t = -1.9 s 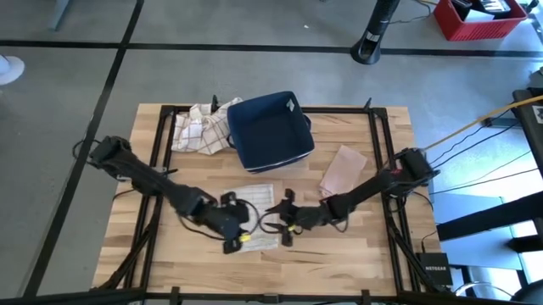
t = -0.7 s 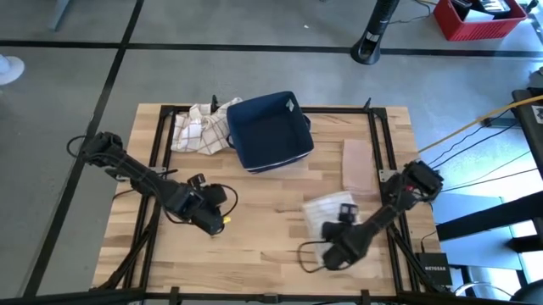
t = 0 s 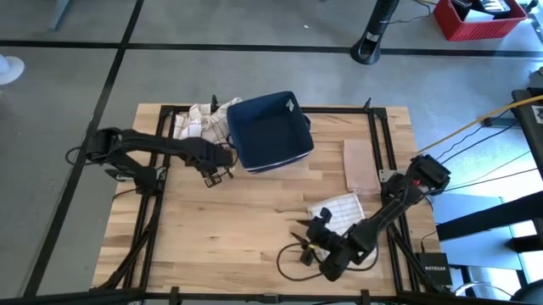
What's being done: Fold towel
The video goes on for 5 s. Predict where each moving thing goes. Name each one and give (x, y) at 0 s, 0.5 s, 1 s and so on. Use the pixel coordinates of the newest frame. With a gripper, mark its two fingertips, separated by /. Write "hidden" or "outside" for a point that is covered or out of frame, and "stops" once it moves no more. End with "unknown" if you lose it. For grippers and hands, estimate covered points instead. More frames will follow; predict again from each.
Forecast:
navy fabric bin: (270, 132) (270, 132) (268, 136) (265, 149) (261, 142) (255, 126) stops
large red-checked towel: (205, 127) (205, 127) (204, 134) (201, 157) (202, 160) (212, 210) (235, 250) (237, 246) (238, 243) (238, 242) (243, 236)
robot's left gripper: (206, 159)/(209, 167) (211, 144)/(216, 151) (210, 156)/(210, 157) (212, 189)/(212, 189) (214, 192)/(214, 192) (218, 235)/(218, 235) (229, 230)/(229, 231) (239, 229)/(239, 229) (238, 232)/(238, 232) (239, 232)/(238, 232) (237, 226)/(237, 227)
robot's right gripper: (291, 232)/(297, 221) (291, 234)/(296, 223) (291, 233)/(296, 223) (287, 232)/(292, 221) (262, 196)/(266, 186) (265, 167)/(271, 158) (283, 207)/(284, 195) (264, 217)/(267, 205) (265, 220)/(265, 208) (263, 227)/(259, 215) (270, 199)/(270, 198)

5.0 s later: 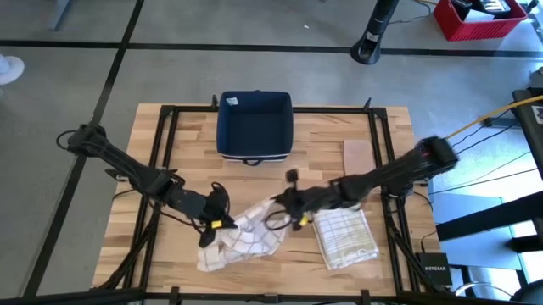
large red-checked towel: (243, 236) (252, 223) (262, 210) (265, 204) (265, 204) (265, 204) (263, 204) (247, 199) (240, 200) (247, 208) (247, 212)
robot's left gripper: (237, 226)/(237, 227) (235, 160)/(235, 161) (224, 177)/(224, 178) (216, 199)/(218, 203) (214, 227)/(219, 232) (216, 235)/(221, 240) (215, 231)/(215, 231) (204, 184)/(204, 184) (202, 135)/(202, 136) (240, 187)/(240, 187) (258, 211)/(258, 211)
robot's right gripper: (270, 199)/(270, 198) (304, 146)/(304, 146) (309, 161)/(309, 161) (316, 180)/(316, 179) (312, 190)/(312, 190) (308, 191)/(308, 191) (309, 194)/(309, 194) (300, 186)/(300, 185) (288, 172)/(288, 171) (296, 201)/(296, 190) (263, 209)/(259, 193)

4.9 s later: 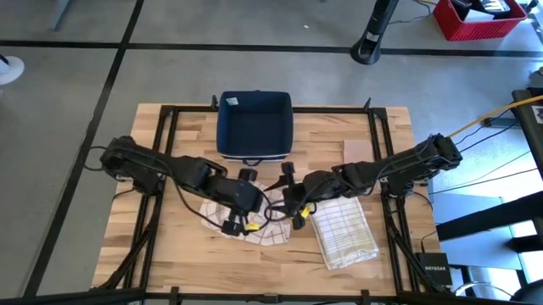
large red-checked towel: (247, 212) (247, 213) (248, 213) (263, 213) (266, 211) (266, 209) (266, 208) (266, 208) (266, 205) (263, 190) (261, 175)
robot's left gripper: (257, 208)/(257, 208) (255, 211)/(255, 211) (258, 207)/(258, 208) (231, 213)/(231, 224) (253, 236)/(251, 244) (247, 227)/(246, 235) (241, 221)/(240, 229) (242, 222)/(241, 227) (243, 223)/(243, 223) (231, 210)/(231, 210) (200, 153)/(200, 154)
robot's right gripper: (267, 206)/(265, 190) (263, 216)/(258, 203) (259, 205)/(259, 205) (295, 197)/(295, 197) (306, 206)/(306, 205) (306, 206)/(306, 206) (305, 206)/(306, 205) (305, 206)/(306, 205) (305, 206)/(305, 205) (301, 197)/(301, 196) (321, 150)/(322, 150)

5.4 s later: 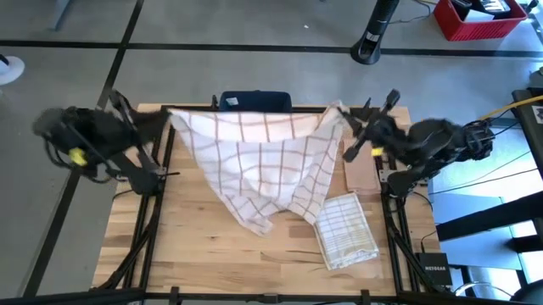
large red-checked towel: (259, 163) (258, 158) (256, 154) (255, 192) (250, 216) (248, 193) (245, 169) (248, 191) (233, 241) (247, 231) (242, 210)
robot's left gripper: (171, 110)/(171, 110) (144, 74)/(144, 75) (174, 123)/(174, 123) (175, 203)/(175, 204) (137, 172)/(137, 172) (151, 134)/(151, 134) (142, 112)/(142, 112) (126, 180)/(126, 180) (85, 220)/(85, 221) (135, 172)/(135, 172) (145, 141)/(145, 141)
robot's right gripper: (339, 107)/(339, 106) (340, 80)/(341, 79) (334, 122)/(334, 121) (350, 190)/(350, 189) (378, 157)/(378, 156) (354, 127)/(354, 126) (346, 109)/(347, 109) (365, 167)/(365, 166) (384, 201)/(384, 201) (346, 157)/(346, 157) (316, 126)/(316, 126)

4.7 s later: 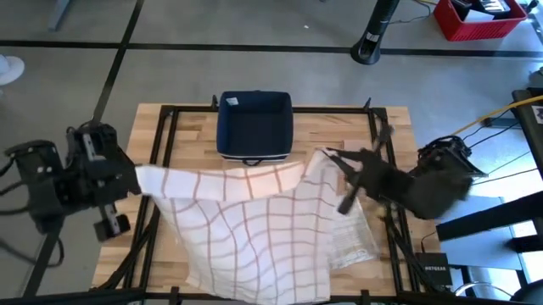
large red-checked towel: (252, 227) (235, 199) (229, 193) (228, 200) (229, 209) (231, 216) (231, 217) (231, 217) (230, 217) stops
robot's left gripper: (140, 163)/(140, 163) (149, 127)/(149, 127) (162, 124)/(162, 124) (176, 143)/(176, 143) (181, 184)/(181, 184) (182, 223)/(182, 223) (190, 220)/(190, 220) (208, 217)/(208, 217) (198, 229)/(198, 229) (165, 257)/(165, 257) (156, 256)/(156, 256)
robot's right gripper: (325, 147)/(325, 146) (312, 116)/(312, 115) (293, 121)/(293, 121) (281, 148)/(281, 148) (285, 193)/(285, 193) (290, 219)/(290, 219) (290, 220)/(290, 220) (289, 220)/(289, 219) (289, 221)/(289, 220) (289, 232)/(288, 232) (285, 245)/(285, 244)

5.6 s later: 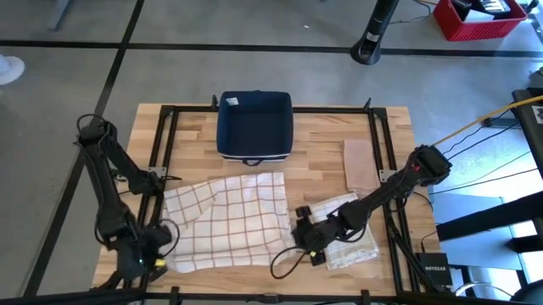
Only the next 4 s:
large red-checked towel: (228, 224) (236, 231) (242, 237) (244, 239) (244, 241) (242, 241) stops
robot's left gripper: (160, 260)/(163, 266) (192, 232)/(195, 238) (195, 235)/(198, 241) (188, 225)/(192, 228) (191, 230)/(196, 232) (194, 227)/(198, 229) (191, 227)/(191, 227) (172, 216)/(172, 217) (173, 209)/(173, 209)
robot's right gripper: (294, 246)/(291, 234) (280, 232)/(279, 220) (299, 254)/(297, 241) (295, 241)/(296, 228) (293, 238)/(295, 227) stops

